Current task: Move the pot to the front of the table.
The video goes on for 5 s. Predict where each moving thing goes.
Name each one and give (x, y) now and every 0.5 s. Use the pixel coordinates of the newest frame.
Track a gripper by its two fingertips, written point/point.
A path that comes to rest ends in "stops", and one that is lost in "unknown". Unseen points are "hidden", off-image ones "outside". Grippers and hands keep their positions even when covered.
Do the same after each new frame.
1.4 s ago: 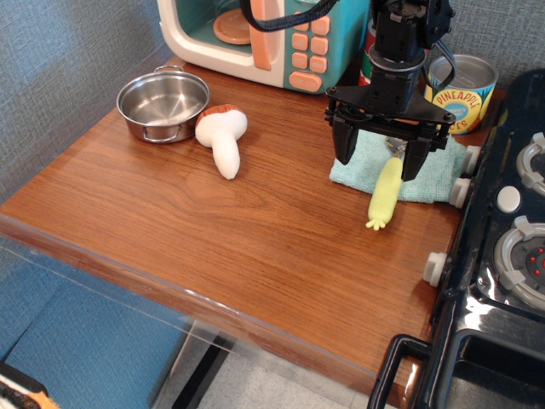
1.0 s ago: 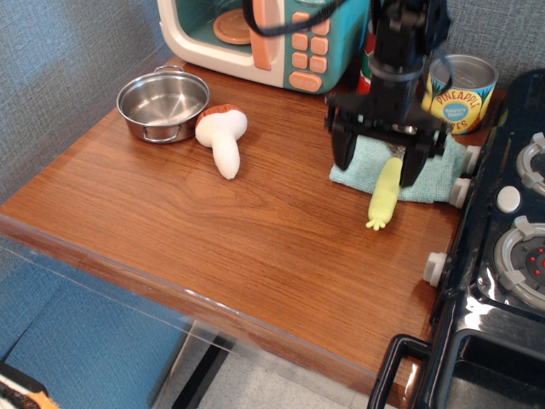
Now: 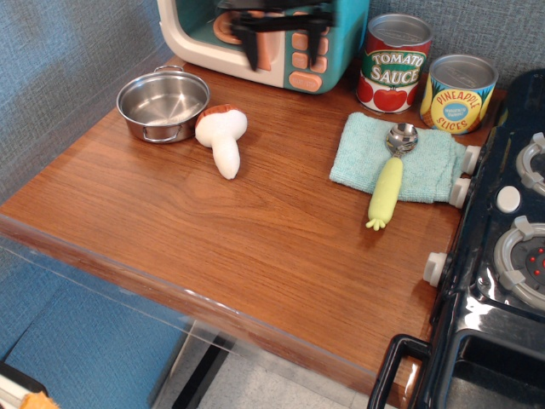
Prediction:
small steel pot: (163, 106) (164, 106) (165, 106) (168, 104) (158, 95) (167, 71) (239, 143) (278, 200) (265, 228) stops
black robot gripper: (254, 69)/(313, 65) (233, 84)/(285, 80) (213, 98)/(258, 96) (200, 109)/(234, 108) (194, 98)/(213, 101) (211, 73)/(225, 79) (289, 158)/(303, 164) (321, 222)/(336, 230) (305, 251)/(320, 259) (305, 219)/(353, 223) (287, 185)/(355, 195)

